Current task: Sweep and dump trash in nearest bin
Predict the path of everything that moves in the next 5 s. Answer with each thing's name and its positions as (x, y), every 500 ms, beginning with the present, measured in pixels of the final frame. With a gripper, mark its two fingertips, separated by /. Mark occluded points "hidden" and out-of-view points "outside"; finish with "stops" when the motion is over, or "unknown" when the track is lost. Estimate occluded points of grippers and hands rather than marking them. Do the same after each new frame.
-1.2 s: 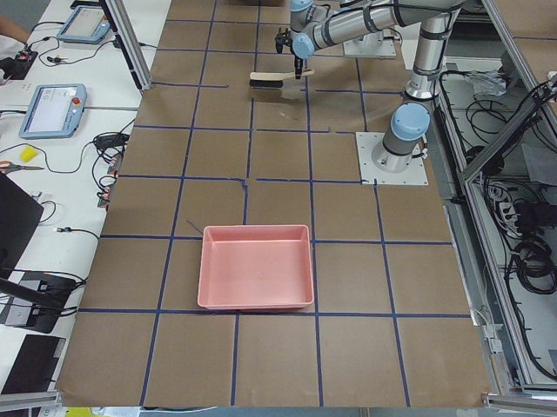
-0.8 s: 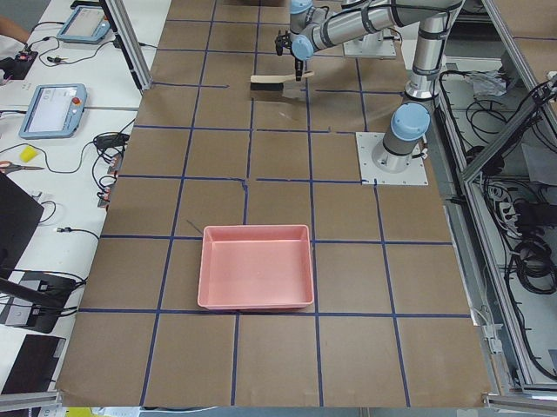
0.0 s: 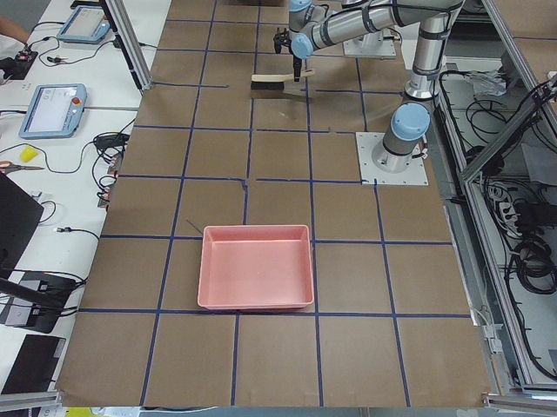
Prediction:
beige dustpan: hidden hidden hidden hidden hidden (210, 3) (208, 19) (206, 41) (208, 56) (211, 68) (214, 78)
robot's left gripper: (297, 82)/(297, 69) (287, 73)/(288, 59) (272, 65)/(273, 50) (269, 63)/(271, 48) (268, 67)/(270, 50) stops
robot's right gripper: outside outside outside outside outside outside (236, 7)/(235, 3) (235, 36)/(234, 32) (239, 59)/(239, 55) (242, 70)/(242, 66) (243, 75)/(243, 71)

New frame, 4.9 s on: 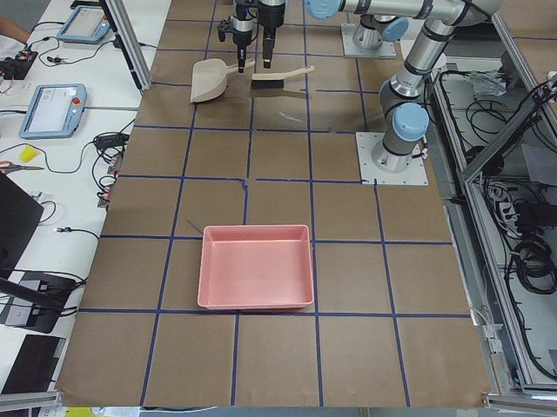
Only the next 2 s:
robot's right gripper: (243, 75)/(243, 70) (243, 79)/(243, 70) (242, 60)/(243, 49) (263, 9)/outside outside

